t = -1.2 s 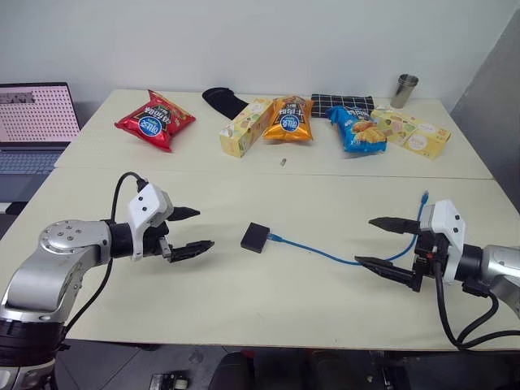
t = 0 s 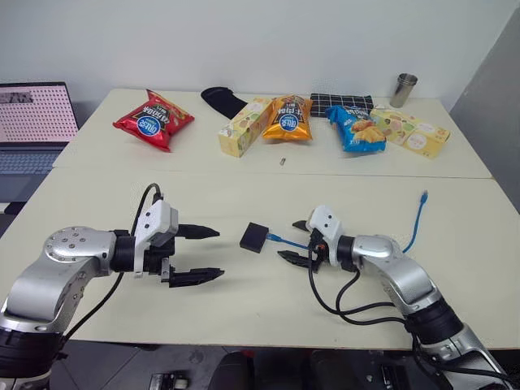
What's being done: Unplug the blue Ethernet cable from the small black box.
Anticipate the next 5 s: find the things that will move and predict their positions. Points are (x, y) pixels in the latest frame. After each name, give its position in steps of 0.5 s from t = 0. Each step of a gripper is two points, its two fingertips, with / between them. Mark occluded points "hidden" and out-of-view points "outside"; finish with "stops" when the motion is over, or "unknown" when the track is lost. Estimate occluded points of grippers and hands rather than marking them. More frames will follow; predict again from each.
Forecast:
small black box: (255, 237) (252, 235) (248, 233) (246, 227) (252, 224) (260, 230) (266, 237) (266, 238) (265, 241) (266, 246) (269, 246)
blue Ethernet cable: (364, 262) (362, 254) (359, 244) (356, 238) (360, 238) (366, 244) (372, 249) (372, 249) (371, 251) (373, 258) (375, 259)
left gripper: (220, 234)/(225, 271) (229, 234)/(235, 262) (241, 232)/(248, 249) (247, 228)/(254, 237) (251, 228)/(254, 232) (257, 235)/(260, 239) (263, 241)/(265, 245) (263, 243)/(266, 246) (262, 245)/(264, 248) (263, 249)/(265, 253) (266, 250)/(269, 254)
right gripper: (292, 224)/(277, 252) (284, 224)/(276, 242) (277, 221)/(275, 231) (273, 216)/(274, 222) (278, 215)/(279, 225) (283, 222)/(282, 239) (287, 225)/(282, 243) (285, 228)/(280, 243) (283, 232)/(281, 240) (289, 225)/(287, 234) (290, 229)/(286, 241)

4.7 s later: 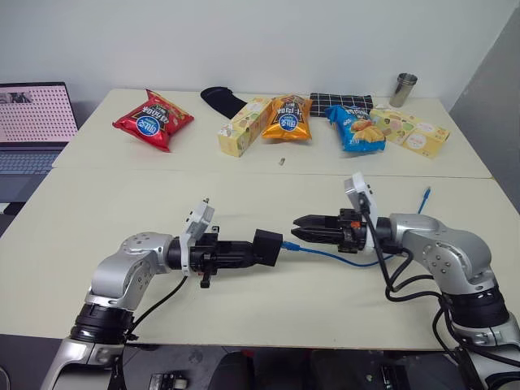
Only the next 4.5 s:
small black box: (266, 248) (271, 245) (272, 245) (272, 245) (272, 245) (259, 233) (245, 204) (235, 188) (232, 191) (231, 193)
blue Ethernet cable: (375, 262) (376, 257) (376, 256) (377, 257) (379, 260) (399, 258) (412, 256) stops
left gripper: (263, 251)/(266, 255) (268, 249)/(270, 253) (270, 249)/(272, 253) (270, 249)/(272, 253) (270, 249)/(272, 253) (256, 237)/(259, 241) (242, 208)/(246, 213) (233, 191)/(239, 196) (203, 203)/(217, 214) (190, 209)/(205, 227)
right gripper: (292, 222)/(290, 232) (288, 234)/(284, 247) (287, 236)/(283, 250) (288, 238)/(285, 246) (288, 239)/(287, 244) (320, 210)/(318, 214) (328, 190)/(319, 205) (314, 190)/(301, 212) (322, 200)/(309, 222) (337, 209)/(326, 232)

